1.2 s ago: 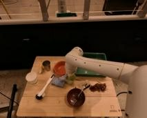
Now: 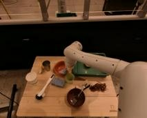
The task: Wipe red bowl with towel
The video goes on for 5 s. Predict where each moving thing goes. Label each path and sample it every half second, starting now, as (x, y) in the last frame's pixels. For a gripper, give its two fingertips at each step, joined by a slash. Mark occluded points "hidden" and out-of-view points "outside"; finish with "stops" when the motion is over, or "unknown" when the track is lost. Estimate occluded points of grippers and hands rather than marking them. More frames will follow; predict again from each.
small blue-grey towel: (64, 72) (63, 71) (62, 70) (61, 69) (61, 68) (61, 67) (61, 64) (58, 67) (58, 70) (61, 68) (62, 64)
robot's right gripper: (68, 70)/(67, 70) (67, 69)/(67, 68) (67, 68)/(66, 67) (66, 67)/(65, 66) (64, 67)/(64, 67) (65, 66)/(65, 65) (65, 63)/(64, 63) (60, 65)/(60, 64) (61, 69)/(60, 68) (67, 68)/(66, 68) (66, 63)/(65, 63)

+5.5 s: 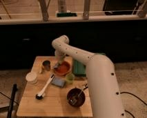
small blue-grey towel: (57, 66) (61, 68) (65, 70) (61, 67) (57, 66) (60, 66) (63, 67) (61, 66) (59, 69) (60, 70) (61, 68)
robot's right gripper: (60, 64)/(59, 64) (61, 69)/(61, 68) (68, 68)/(67, 68) (65, 63)/(65, 63) (59, 65)/(58, 65) (63, 70)/(62, 69) (68, 68)/(67, 67) (63, 64)/(62, 64) (59, 68)/(59, 68) (67, 69)/(66, 69) (66, 66)/(65, 65)

